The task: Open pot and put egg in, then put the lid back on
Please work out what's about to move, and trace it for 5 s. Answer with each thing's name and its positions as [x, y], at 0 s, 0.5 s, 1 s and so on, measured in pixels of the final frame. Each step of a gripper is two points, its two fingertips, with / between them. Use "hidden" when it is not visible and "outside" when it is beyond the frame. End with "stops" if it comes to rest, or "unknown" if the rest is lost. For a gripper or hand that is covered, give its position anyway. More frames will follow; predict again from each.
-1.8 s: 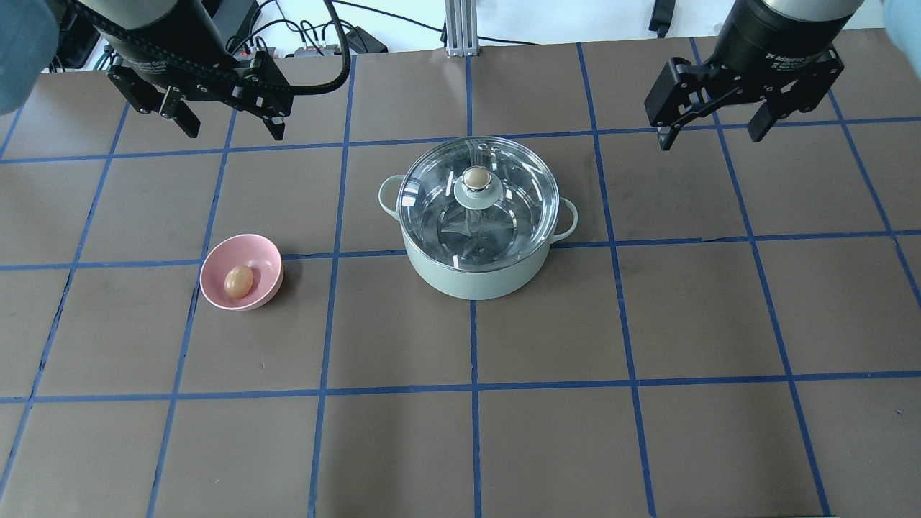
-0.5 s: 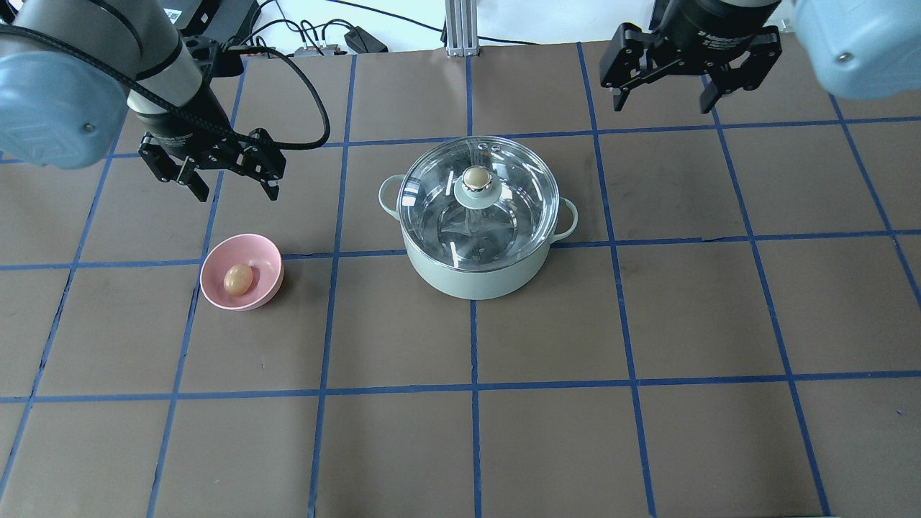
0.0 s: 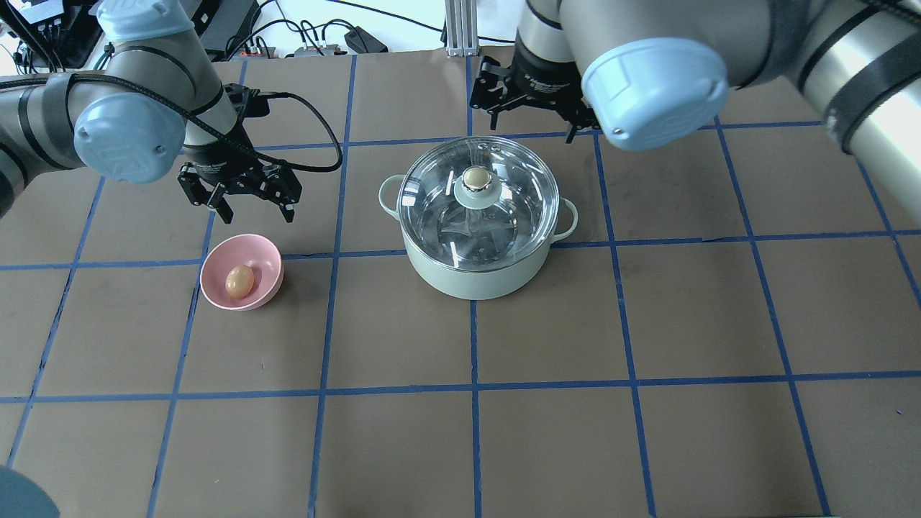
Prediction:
glass pot lid: [479, 203] [479, 203] [479, 203] [476, 203] [478, 194] [562, 171] [649, 153] [731, 147] [768, 145] [790, 148] [799, 150]
robot's left gripper: [233, 220]/[289, 218] [221, 246]/[274, 242] [221, 255]/[274, 250] [225, 265]/[276, 262] [219, 268]/[270, 267] [216, 269]/[267, 269] [219, 276]/[268, 275] [224, 281]/[272, 280] [228, 284]/[273, 283] [241, 287]/[265, 287] [241, 281]/[265, 280]
robot's right gripper: [496, 122]/[564, 137] [447, 154]/[506, 169] [445, 165]/[498, 178] [455, 175]/[486, 183] [460, 161]/[491, 168] [537, 134]/[572, 138] [627, 124]/[662, 124] [716, 121]/[751, 117] [749, 121]/[784, 117] [777, 124]/[811, 120] [781, 126]/[815, 121]

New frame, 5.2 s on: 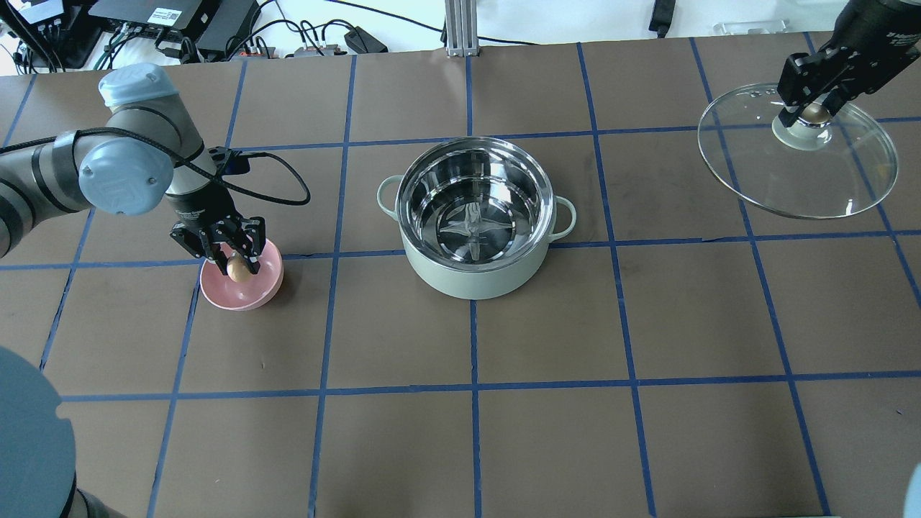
glass pot lid: [797, 151] [797, 151] [796, 151] [796, 151] [796, 151] [777, 146] [748, 141] [646, 140] [531, 157] [509, 173] [487, 188]
brown egg: [239, 268] [262, 226] [384, 206] [453, 202] [471, 216] [468, 217] [462, 217] [432, 226] stops
robot's left gripper: [231, 272]/[256, 270] [253, 232]/[280, 227] [385, 195]/[414, 192] [453, 206]/[479, 206] [462, 215]/[487, 215] [454, 210]/[492, 209] [402, 193]/[466, 189] [282, 204]/[358, 200] [202, 185]/[283, 183] stops
robot's right gripper: [781, 126]/[814, 122] [780, 126]/[814, 123] [779, 127]/[813, 123] [779, 127]/[813, 124] [779, 126]/[813, 123] [771, 120]/[805, 118] [731, 113]/[766, 113] [636, 108]/[673, 111] [520, 122]/[554, 127] [464, 152]/[495, 158] [452, 168]/[483, 175]

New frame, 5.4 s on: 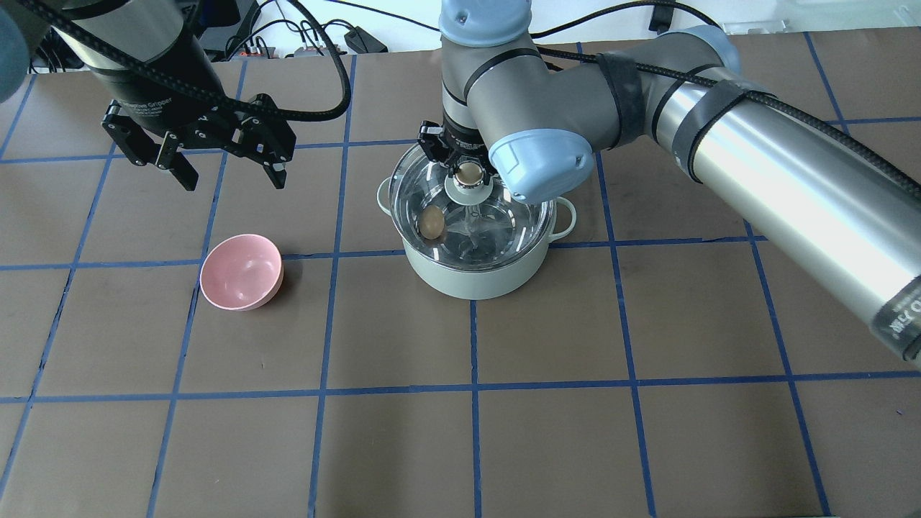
robot's right gripper: [451, 171]/[482, 178] [453, 172]/[483, 179] [454, 173]/[484, 180] [454, 173]/[485, 180] [455, 173]/[486, 180] [458, 175]/[488, 181] [453, 166]/[504, 175] [519, 111]/[584, 118] [632, 102]/[710, 97] [649, 129]/[726, 113] [652, 131]/[726, 114]

